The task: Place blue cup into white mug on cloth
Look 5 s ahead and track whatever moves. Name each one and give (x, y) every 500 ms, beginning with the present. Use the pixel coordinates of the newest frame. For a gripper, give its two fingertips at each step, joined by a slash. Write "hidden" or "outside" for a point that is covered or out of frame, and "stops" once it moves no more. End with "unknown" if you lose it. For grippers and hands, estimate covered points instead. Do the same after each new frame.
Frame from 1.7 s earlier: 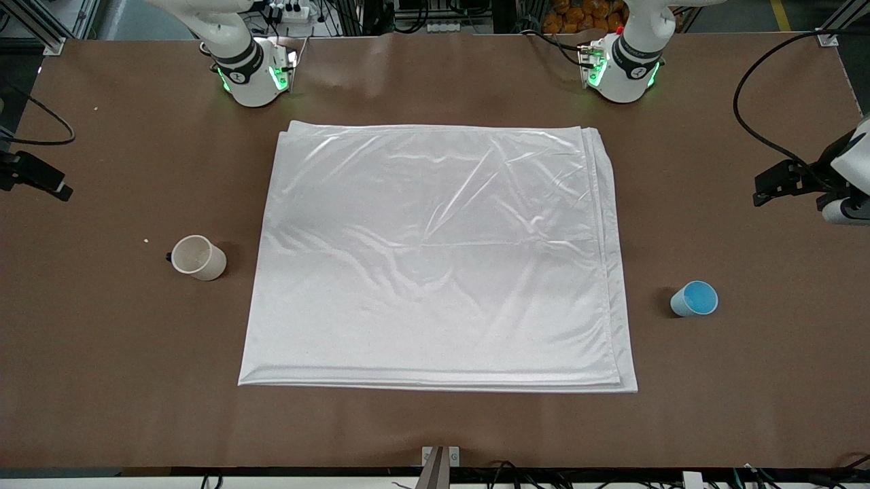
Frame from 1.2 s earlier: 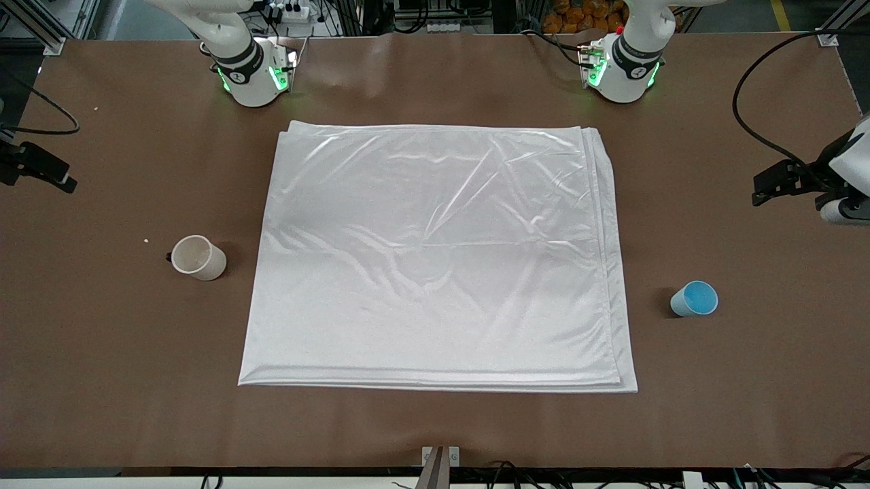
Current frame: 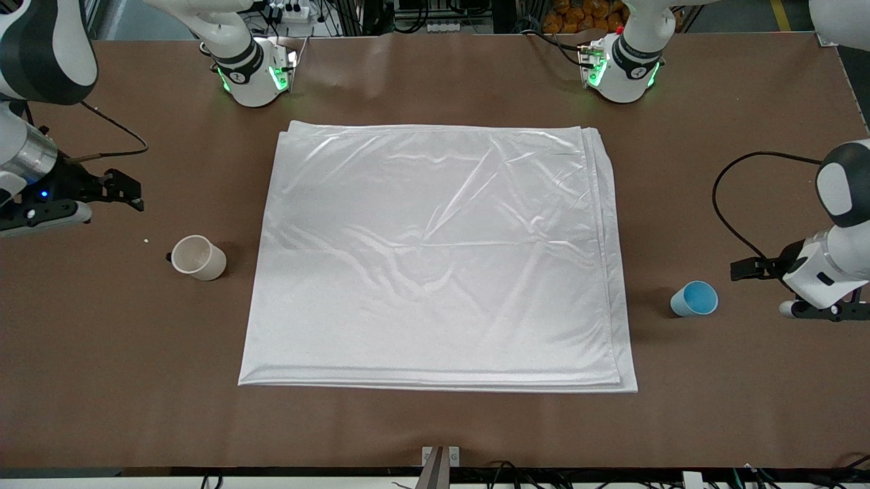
white mug: (198, 258) (198, 258) (198, 258) (198, 258) (198, 258) (198, 258) (198, 258) (198, 258) (198, 258) (201, 260) (230, 260)
blue cup: (695, 299) (695, 299) (695, 299) (695, 299) (692, 303) (680, 308) (635, 310) (607, 307) stops
robot's left gripper: (734, 278)/(780, 278) (712, 294)/(755, 295) (696, 297)/(735, 298) (696, 299)/(721, 299) (704, 301)/(706, 301) (698, 312)/(700, 312) (637, 311)/(639, 311) (619, 308)/(621, 308) stops
robot's right gripper: (91, 218)/(140, 207) (109, 230)/(151, 206) (126, 246)/(156, 215) (132, 262)/(152, 226) (137, 266)/(153, 230) (137, 269)/(150, 233) (149, 273)/(159, 238) (163, 272)/(172, 238) (170, 268)/(177, 244) (175, 261)/(177, 254) (194, 269)/(196, 262)

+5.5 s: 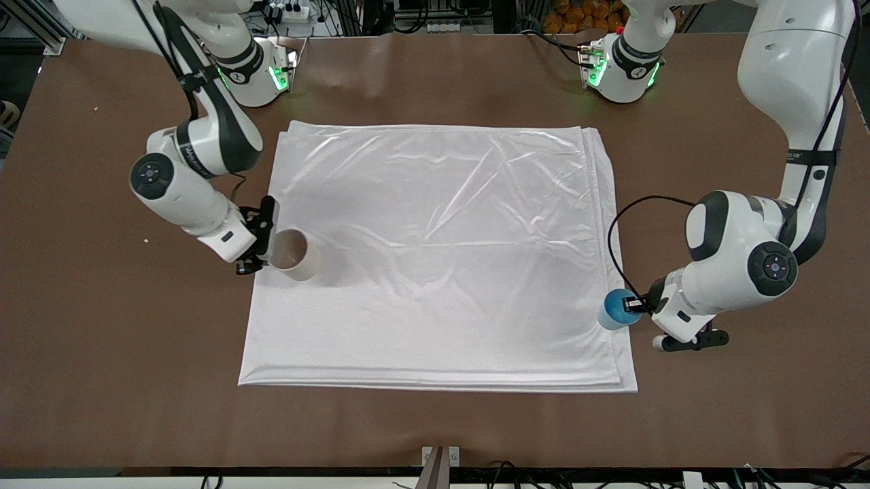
white mug: (294, 255) (365, 248) (403, 249) (420, 249) stops
blue cup: (620, 310) (619, 309) (617, 308) (617, 308) (617, 308) (617, 308) (616, 308) (613, 307) (592, 302) (547, 285) (495, 257)
robot's left gripper: (630, 309)/(632, 309) (630, 309)/(632, 309) (626, 309)/(628, 308) (627, 309)/(629, 309) (627, 309)/(629, 309) (627, 309)/(629, 309) (627, 309)/(629, 309) (626, 309)/(628, 308) (603, 302)/(605, 301) (559, 284)/(561, 284) (509, 262)/(511, 262)
robot's right gripper: (267, 263)/(269, 256) (343, 253)/(344, 246) (379, 252)/(380, 244) (392, 253)/(393, 246) (395, 253)/(396, 246) (395, 261)/(397, 241) (371, 273)/(377, 243) (303, 258)/(319, 223) (214, 235)/(244, 201) (131, 227)/(174, 197) (75, 213)/(133, 187)

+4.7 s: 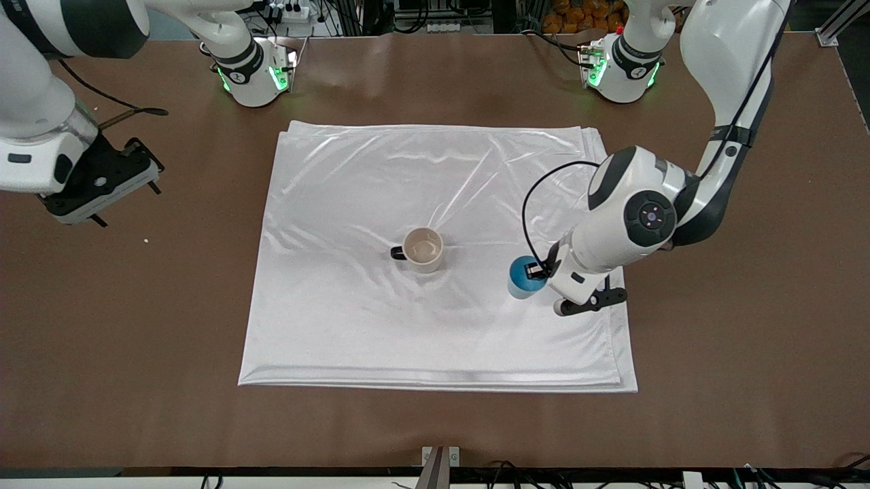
blue cup: (526, 277) (475, 244) (439, 222) (429, 220) (426, 225) (425, 233) (428, 240) stops
robot's left gripper: (537, 275)/(540, 275) (487, 249)/(490, 249) (454, 223)/(457, 223) (445, 218)/(448, 219) (443, 228)/(445, 228) (436, 229)/(438, 229) (440, 238)/(442, 238) (429, 240)/(454, 241) (429, 250)/(468, 250) (549, 313)/(589, 306) (645, 296)/(689, 290)
robot's right gripper: (104, 221)/(153, 192) (56, 211)/(116, 189) (47, 203)/(109, 193) (48, 197)/(106, 196) (31, 195)/(88, 199) (37, 197)/(91, 206) (32, 197)/(85, 207) (32, 200)/(85, 209) (40, 202)/(91, 211) stops

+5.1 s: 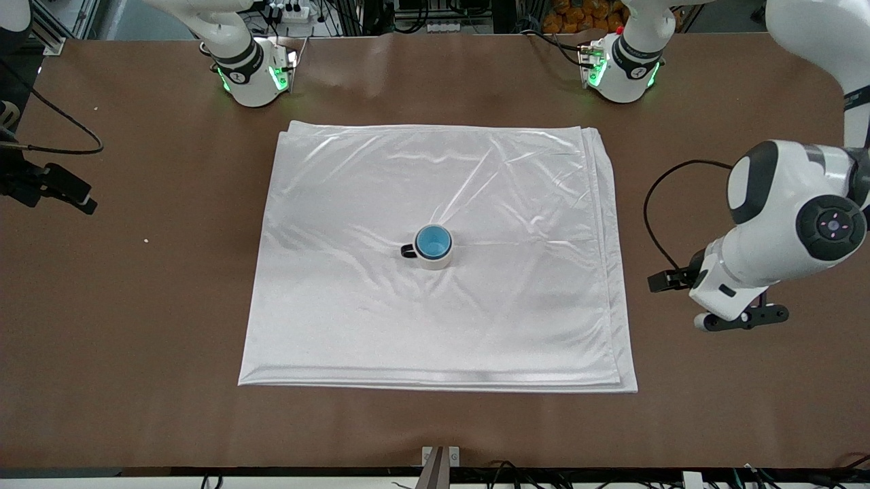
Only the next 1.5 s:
robot's left gripper: (656, 287)/(701, 280) (701, 225)/(748, 217) (736, 195)/(789, 192) (743, 186)/(798, 183)
robot's right gripper: (39, 202)/(91, 209) (27, 200)/(79, 208) (23, 191)/(77, 197) (18, 177)/(73, 183)

